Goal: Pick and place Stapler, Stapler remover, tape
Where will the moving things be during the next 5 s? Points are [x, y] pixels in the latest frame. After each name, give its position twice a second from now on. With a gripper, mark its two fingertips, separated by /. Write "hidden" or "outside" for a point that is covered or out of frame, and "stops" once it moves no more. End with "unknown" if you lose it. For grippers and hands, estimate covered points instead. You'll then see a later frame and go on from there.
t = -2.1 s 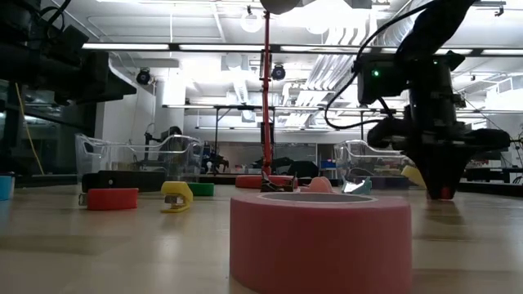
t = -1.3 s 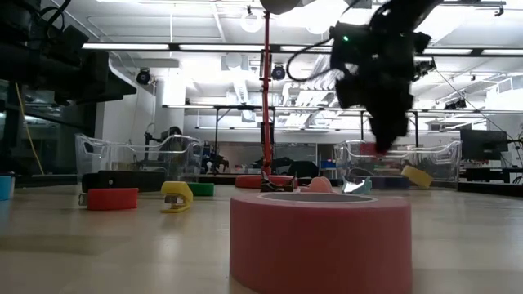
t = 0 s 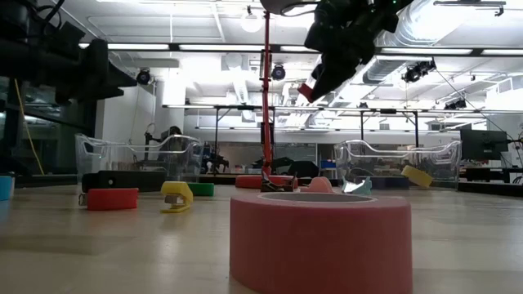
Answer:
small red stapler: [308, 92] [301, 85] [293, 78] [286, 69] [275, 48] [267, 31] [266, 28] stops
robot's left gripper: [125, 92]/[137, 83] [121, 91]/[132, 74] [136, 79]/[141, 56] [165, 40]/[171, 19] [233, 22]/[238, 2] [260, 30]/[263, 9] [262, 31]/[265, 11] [267, 27]/[269, 10] [268, 18]/[268, 7] [268, 17]/[268, 13] [268, 19]/[268, 14]
robot's right gripper: [311, 99]/[310, 101] [311, 101]/[310, 102] [307, 98]/[306, 99] [283, 72]/[282, 74] [267, 39]/[266, 43] [266, 37]/[265, 40] [263, 29]/[262, 32] [260, 24]/[260, 28] [261, 26]/[261, 30] stops

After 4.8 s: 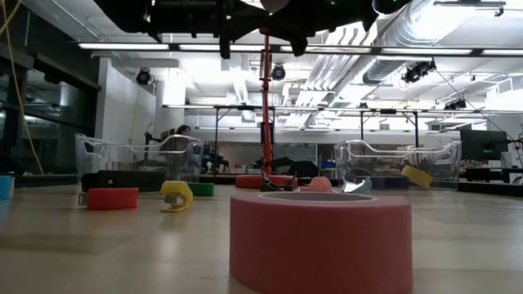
small red stapler: [264, 24] [264, 27] [239, 74] [191, 121] [167, 142] [150, 157] hidden hidden hidden hidden hidden
robot's left gripper: [268, 18]/[268, 13] [268, 19]/[268, 15] [249, 68]/[251, 66] [195, 123]/[198, 122] [157, 151]/[161, 150] [155, 160]/[162, 159] [157, 159]/[169, 156] [193, 130]/[199, 125] [198, 127]/[203, 122] [199, 126]/[204, 121] [203, 123]/[206, 116]
robot's right gripper: [261, 26]/[261, 30] [264, 34]/[264, 43] [283, 74]/[287, 83] [291, 86]/[295, 92] [294, 90]/[299, 95] [293, 90]/[299, 95] [296, 92]/[302, 98] [302, 97]/[307, 102] [344, 114]/[344, 120] [431, 100]/[425, 114] outside

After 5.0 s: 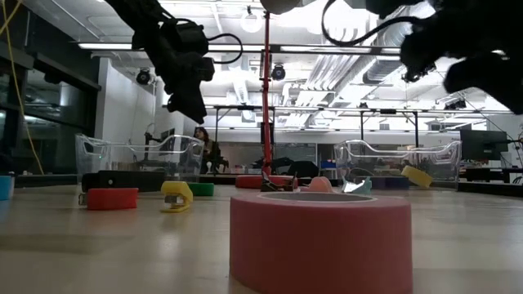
small grey stapler: hidden hidden hidden hidden hidden hidden [444, 152] [335, 99] [300, 70] [286, 38] [281, 32]
robot's left gripper: [203, 123]/[206, 116] [203, 123]/[205, 116] [203, 123]/[205, 116] [203, 123]/[205, 117] [203, 123]/[205, 117] [203, 123]/[205, 117] [209, 119]/[210, 111] [242, 80]/[240, 68] [269, 44]/[269, 33] [275, 36]/[279, 21] [275, 30]/[281, 11]
robot's right gripper: outside outside outside outside outside outside [449, 156]/[445, 159] [326, 105]/[327, 110] [289, 74]/[291, 77] [280, 45]/[282, 50] [277, 30]/[278, 34]

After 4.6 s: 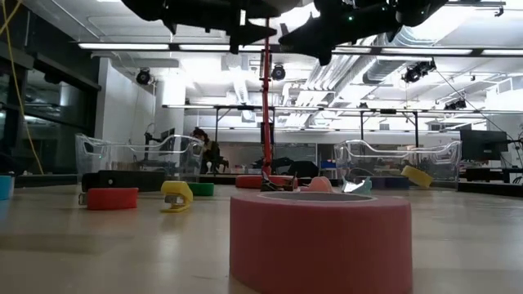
small grey stapler: [285, 36] [280, 31] [275, 26] [272, 24] [272, 31] [265, 40] [222, 45] hidden hidden hidden hidden
robot's left gripper: [276, 31]/[281, 13] [276, 27]/[282, 8] [277, 23]/[282, 4] [279, 20]/[280, 12] [279, 22]/[280, 16] [273, 33]/[274, 28] [229, 43]/[231, 38] [191, 52]/[196, 46] [129, 27]/[133, 15] outside outside
robot's right gripper: [280, 43]/[281, 47] [275, 25]/[276, 30] [269, 25]/[270, 30] [267, 29]/[268, 35] [267, 29]/[268, 37] [277, 37]/[279, 51] [297, 59]/[301, 69] [302, 67]/[306, 76] [307, 74]/[310, 82] [309, 78]/[312, 85] [309, 79]/[312, 85]

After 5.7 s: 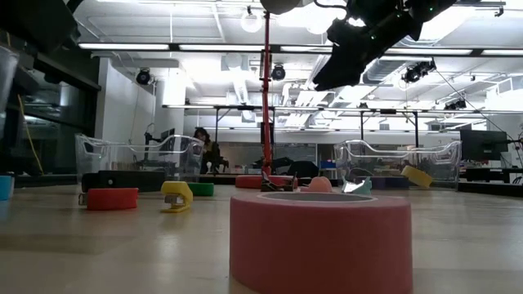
clear plastic cup: [3, 96] [9, 109] stops
robot's left gripper: outside outside outside outside [20, 31]/outside [138, 66]/[139, 63] [198, 70]/[204, 65] [236, 71]/[244, 62] [247, 96]/[253, 84] [248, 104]/[251, 91] [245, 105]/[248, 92]
robot's right gripper: [313, 83]/[315, 90] [314, 85]/[316, 91] [314, 85]/[316, 91] [315, 85]/[316, 92] [318, 87]/[319, 95] [326, 94]/[326, 101] [330, 87]/[325, 92] [348, 123]/[332, 126] [356, 142]/[333, 141] [355, 161]/[330, 159] [366, 165]/[331, 165]

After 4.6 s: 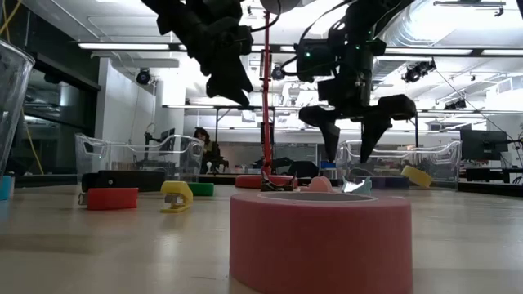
light teal staple remover: [357, 188] [357, 188] [357, 188] [354, 188] [352, 188] [351, 187] [349, 186] [345, 182] [342, 171] [340, 159] [329, 145]
robot's left gripper: [248, 104]/[251, 92] [245, 105]/[247, 92] [244, 105]/[246, 92] [243, 106]/[245, 93] [243, 106]/[245, 93] [243, 106]/[246, 93] [243, 107]/[246, 94] [243, 107]/[246, 94] [242, 107]/[246, 93] [243, 106]/[247, 92] [254, 98]/[258, 84]
robot's right gripper: [361, 162]/[332, 161] [370, 169]/[334, 170] [375, 184]/[340, 186] [369, 185]/[341, 186] [362, 185]/[348, 185] [360, 185]/[349, 185] [361, 189]/[341, 190] [358, 193]/[342, 194] [359, 189]/[347, 190] [354, 172]/[344, 172] [343, 155]/[335, 154]

